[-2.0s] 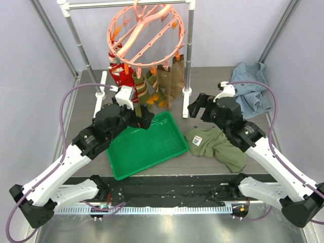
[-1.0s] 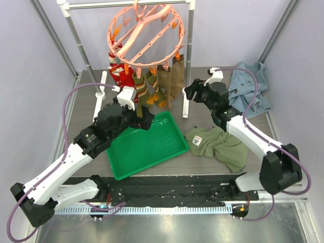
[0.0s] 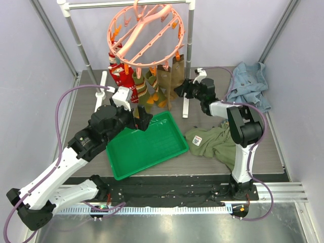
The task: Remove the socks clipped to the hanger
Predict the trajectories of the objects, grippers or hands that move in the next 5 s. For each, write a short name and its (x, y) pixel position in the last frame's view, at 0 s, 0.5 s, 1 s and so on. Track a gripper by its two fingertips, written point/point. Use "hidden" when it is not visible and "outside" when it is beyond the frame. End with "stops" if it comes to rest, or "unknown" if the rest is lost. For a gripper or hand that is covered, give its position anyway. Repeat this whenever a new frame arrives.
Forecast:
brown sock: (177, 77) (179, 79) (183, 81) (176, 83) (170, 86) (165, 87) (162, 89) (161, 89) (155, 101) (144, 124) (148, 121)
robot's left gripper: (134, 109)/(152, 115) (134, 109)/(152, 115) (137, 109)/(155, 115) (157, 98)/(173, 106) (166, 107)/(166, 108) (156, 108)/(156, 109) (153, 110)/(153, 110) (152, 111)/(153, 111) (152, 111)/(152, 111) (152, 111)/(152, 111) (148, 114)/(148, 114)
robot's right gripper: (175, 90)/(183, 89) (179, 86)/(179, 86) (185, 79)/(185, 79) (174, 90)/(174, 90) (170, 93)/(172, 92) (174, 69)/(185, 64) (171, 69)/(179, 64) (167, 66)/(173, 61) (170, 61)/(172, 59) (170, 60)/(171, 59) (170, 67)/(176, 65)

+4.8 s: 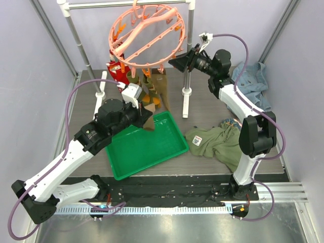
brown sock: (148, 118) (147, 125) (146, 133) (145, 138) stops
brown sock: (161, 88) (162, 87) (162, 86) (162, 86) (161, 87) (160, 87) (159, 88) (157, 90) (155, 93) (157, 93) (153, 96)
robot's left gripper: (151, 112)/(152, 112) (144, 120)/(145, 120) (140, 130)/(152, 132) (133, 102)/(153, 106) (129, 105)/(149, 110) (132, 105)/(151, 110) (134, 106)/(153, 112) (136, 107)/(154, 113) (142, 110)/(158, 116) (153, 113)/(154, 114) (147, 114)/(147, 114)
robot's right gripper: (169, 61)/(174, 58) (175, 79)/(183, 77) (179, 85)/(187, 84) (166, 93)/(175, 89) (164, 94)/(171, 91) (162, 94)/(165, 93) (162, 89)/(162, 89) (159, 93)/(159, 93) (155, 95)/(155, 95) (157, 93)/(158, 93) (162, 85)/(172, 82)

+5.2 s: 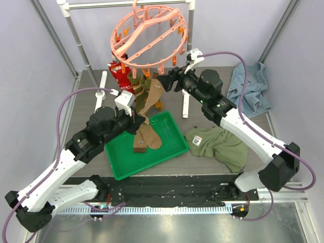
brown sock: (151, 98) (151, 97) (152, 97) (149, 109) (142, 133) (142, 131) (156, 139) (163, 143) stops
robot's left gripper: (145, 117)/(145, 118) (145, 118)/(145, 118) (145, 118)/(145, 118) (144, 118)/(145, 118) (144, 119)/(144, 119) (144, 119)/(144, 119) (151, 126)/(153, 127) (139, 120)/(154, 126) (122, 113)/(142, 118) stops
robot's right gripper: (158, 76)/(169, 72) (156, 75)/(166, 71) (155, 73)/(162, 69) (157, 71)/(160, 70) (155, 74)/(164, 71) (166, 93)/(178, 88) (177, 102)/(189, 97) (173, 103)/(184, 99) (155, 96)/(165, 91) (149, 99)/(159, 94) (155, 99)/(155, 99)

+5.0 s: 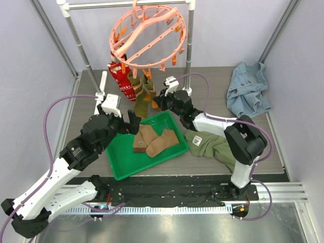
olive striped sock: (151, 92) (148, 95) (148, 100) (151, 104) (153, 106) (153, 107) (153, 107) (153, 114) (157, 126) (162, 137) (164, 143)
olive striped sock: (140, 95) (138, 95) (138, 96) (139, 98) (141, 99) (141, 99) (141, 99) (140, 99) (142, 99) (148, 98) (154, 94)
red Christmas sock: (123, 82) (123, 82) (121, 82) (123, 82) (124, 83) (125, 84) (126, 84) (126, 84) (128, 87) (135, 89) (143, 89)
red Christmas sock: (118, 72) (118, 73) (117, 72) (119, 73) (120, 75) (121, 76) (121, 76) (121, 77) (124, 81) (129, 85) (136, 88)
robot's left gripper: (121, 112)/(141, 117) (122, 112)/(141, 117) (126, 112)/(146, 115) (127, 88)/(148, 89) (136, 83)/(154, 82) (139, 76)/(153, 75) (142, 72)/(154, 70) (147, 71)/(149, 71) (143, 71)/(152, 70) (130, 83)/(146, 82) (133, 87)/(149, 86)
robot's right gripper: (155, 98)/(155, 98) (151, 95)/(151, 95) (149, 101)/(149, 101) (152, 105)/(152, 105) (154, 107)/(154, 107) (155, 110)/(155, 110) (155, 110)/(155, 110) (155, 111)/(155, 110) (157, 114)/(157, 114) (163, 140)/(168, 139) (166, 134)/(174, 131)

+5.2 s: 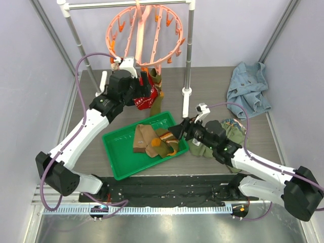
olive striped sock: (157, 93) (163, 90) (165, 88) (167, 88) (168, 89) (161, 96) (155, 105) (153, 110) stops
red Christmas sock: (146, 90) (153, 89) (156, 86) (155, 87) (155, 88) (150, 89) (142, 91) (136, 90) (132, 88) (131, 89) (134, 90)
red Christmas sock: (140, 90) (142, 91) (147, 90) (145, 90) (144, 91) (140, 90) (135, 90) (130, 87) stops
robot's left gripper: (135, 86)/(151, 86) (126, 91)/(143, 91) (123, 95)/(140, 94) (124, 95)/(141, 95) (125, 95)/(141, 95) (130, 97)/(146, 98) (136, 84)/(151, 84) (143, 78)/(158, 78) (139, 77)/(154, 76) (127, 74)/(142, 73) (136, 73)/(149, 73)
robot's right gripper: (169, 128)/(178, 125) (160, 96)/(172, 95) (160, 91)/(172, 90) (170, 90)/(170, 90) (167, 90)/(167, 90) (160, 96)/(160, 96) (154, 106)/(154, 106) (152, 109)/(153, 109) (154, 112)/(154, 112) stops

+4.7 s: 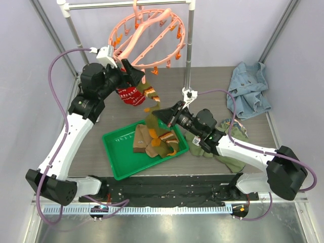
olive striped sock: (151, 110) (151, 111) (150, 112) (151, 117) (154, 129) (152, 142) stops
red Christmas sock: (132, 90) (136, 91) (135, 90) (133, 90) (132, 89) (134, 90) (133, 90) (132, 90) (132, 93) (131, 96) (138, 97)
red Christmas sock: (127, 87) (130, 89) (130, 88) (128, 87) (126, 87) (129, 87) (128, 87) (127, 87) (129, 89) (128, 91) (134, 91)
robot's left gripper: (130, 73)/(144, 72) (139, 74)/(151, 74) (145, 75)/(155, 74) (147, 70)/(151, 69) (148, 70)/(149, 69) (148, 70)/(150, 70) (148, 70)/(150, 69) (149, 69)/(150, 69) (146, 71)/(154, 69) (139, 70)/(152, 67) (129, 74)/(144, 71)
robot's right gripper: (154, 111)/(154, 111) (153, 112)/(153, 112) (153, 114)/(153, 114) (153, 114)/(153, 114) (155, 120)/(155, 120) (151, 140)/(158, 139) (144, 111)/(156, 108) (134, 96)/(144, 93) (138, 93)/(138, 93) (135, 98)/(135, 98) (137, 101)/(137, 101)

